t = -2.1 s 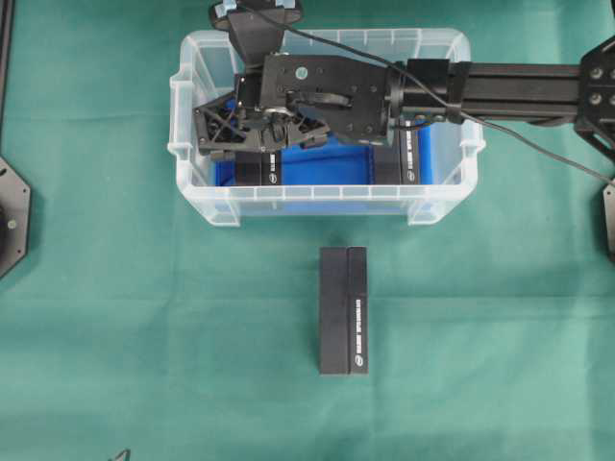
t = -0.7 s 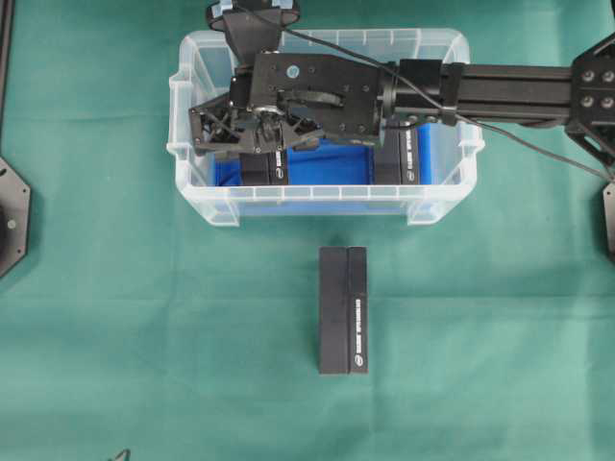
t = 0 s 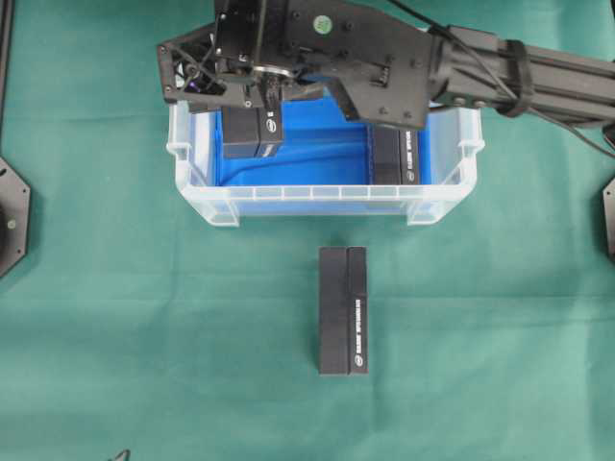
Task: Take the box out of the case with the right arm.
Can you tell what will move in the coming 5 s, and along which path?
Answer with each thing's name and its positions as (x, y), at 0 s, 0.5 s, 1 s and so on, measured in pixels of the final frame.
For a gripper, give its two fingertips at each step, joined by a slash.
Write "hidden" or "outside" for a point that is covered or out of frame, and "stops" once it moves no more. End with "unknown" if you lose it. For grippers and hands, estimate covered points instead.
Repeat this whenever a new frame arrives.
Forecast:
black box with white lettering: (252, 77) (254, 76) (257, 74) (258, 74) (258, 75) (258, 76) (258, 77) (258, 79) (252, 138) (253, 198) (259, 249)
robot's right gripper: (212, 76)/(272, 77) (213, 69)/(277, 71) (213, 69)/(278, 71) (213, 70)/(278, 71) (214, 70)/(278, 72) (213, 70)/(278, 71) (213, 70)/(278, 71) (213, 72)/(277, 74) (209, 114)/(274, 116) (224, 256)/(291, 256) (237, 298)/(305, 296)

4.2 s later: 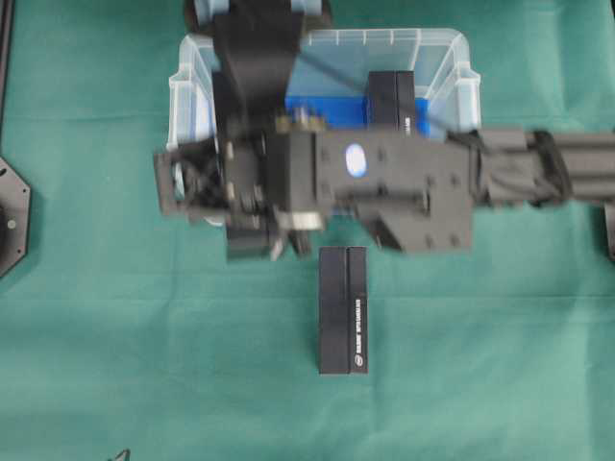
black box with white lettering: (249, 169) (255, 219) (261, 269) (266, 310) (265, 315) (263, 318) (261, 319) stops
robot's right gripper: (212, 171)/(278, 172) (233, 300)/(301, 298) (236, 299)/(302, 298) (227, 299)/(286, 300) (236, 311)/(288, 313) (237, 311)/(287, 314) (233, 313)/(282, 316) (225, 311)/(288, 315) (224, 298)/(291, 302) (240, 278)/(308, 279) (332, 285)/(401, 286)

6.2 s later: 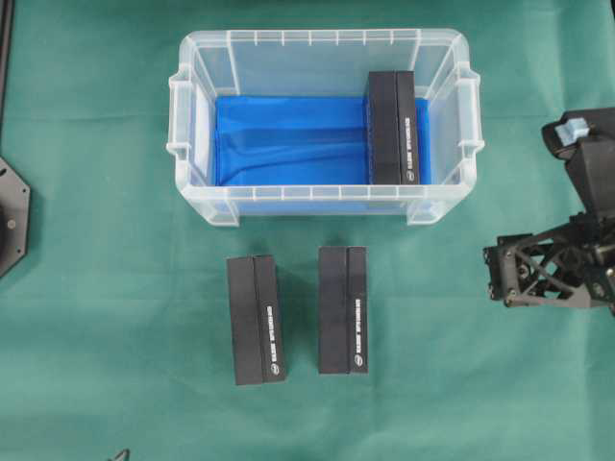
robot's right gripper: (500, 261)/(568, 261) (492, 197)/(559, 196) (500, 111)/(566, 109) (485, 109)/(548, 110) (411, 108)/(474, 106) (371, 105)/(437, 102) (376, 105)/(442, 103) (371, 106)/(444, 104) stops

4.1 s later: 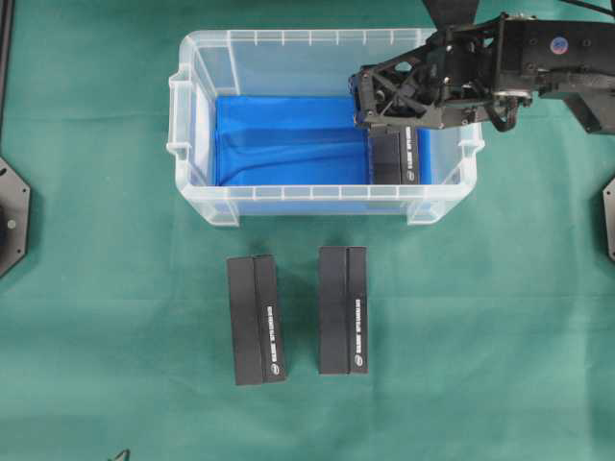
black box with white lettering: (392, 133) (392, 133) (392, 133) (392, 133) (392, 133) (392, 133) (392, 133) (392, 133) (397, 119) (403, 102) (408, 84)
robot's right gripper: (371, 103)/(443, 103) (371, 103)/(443, 103) (370, 103)/(443, 104) (366, 108)/(437, 110) (363, 113)/(432, 115) (358, 130)/(423, 133) (357, 133)/(420, 136) (367, 133)/(412, 135) (369, 126)/(416, 128) (385, 73)/(439, 77) (385, 49)/(445, 53)

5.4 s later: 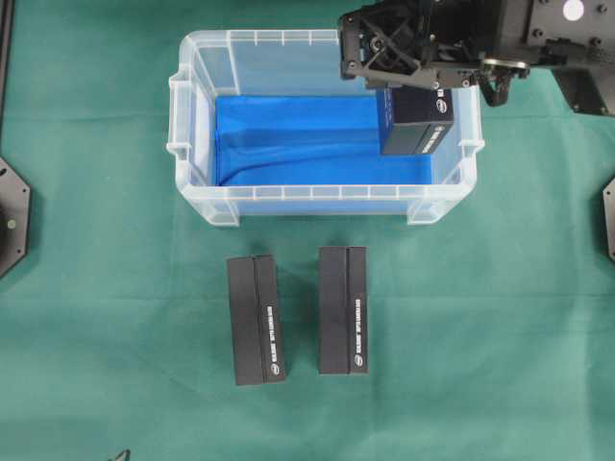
black box with white lettering: (412, 69) (412, 69) (412, 69) (415, 82) (419, 105) (439, 198) (459, 275) (466, 283) (450, 294) (430, 313) (422, 319)
robot's right gripper: (386, 46)/(447, 50) (386, 47)/(447, 51) (386, 47)/(447, 51) (386, 49)/(447, 53) (388, 93)/(450, 92) (408, 178)/(472, 177) (441, 277)/(505, 279) (447, 276)/(511, 279) (433, 282)/(497, 285) (408, 312)/(461, 315) (404, 313)/(451, 318)

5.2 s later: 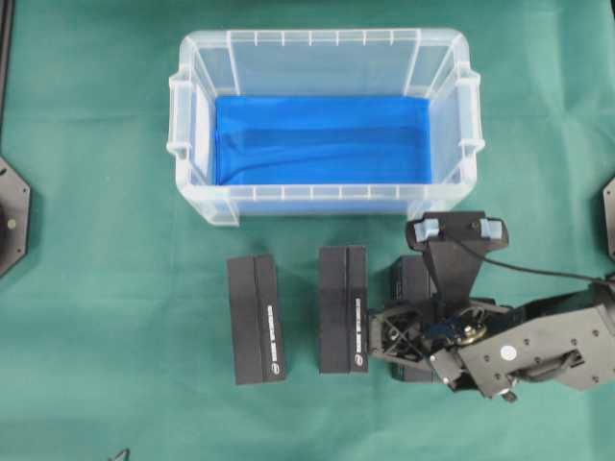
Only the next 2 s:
robot's right gripper: (401, 314)/(450, 319) (387, 313)/(452, 320) (409, 283)/(487, 291) (426, 273)/(506, 280) (498, 268)/(576, 273)

